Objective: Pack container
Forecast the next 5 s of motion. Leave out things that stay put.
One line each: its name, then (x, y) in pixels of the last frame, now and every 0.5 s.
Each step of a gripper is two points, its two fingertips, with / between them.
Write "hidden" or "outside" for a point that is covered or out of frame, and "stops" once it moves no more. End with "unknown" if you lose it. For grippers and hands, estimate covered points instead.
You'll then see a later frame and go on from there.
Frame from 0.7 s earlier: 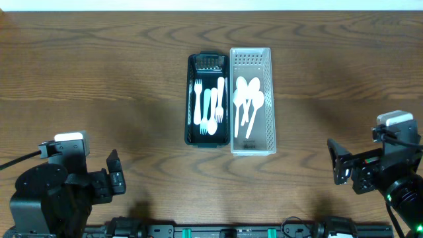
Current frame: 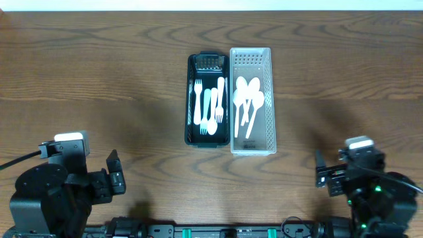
robot's left gripper: (66, 157)/(115, 153) (66, 157)/(115, 153) (66, 157)/(115, 153) (66, 157)/(115, 153) (63, 146)/(112, 140) (75, 145)/(119, 138) (89, 150)/(128, 143) (98, 152)/(134, 145) (102, 151)/(137, 145) (105, 152)/(140, 146) (105, 152)/(140, 146)
robot's right gripper: (314, 153)/(354, 145) (301, 161)/(335, 154) stops

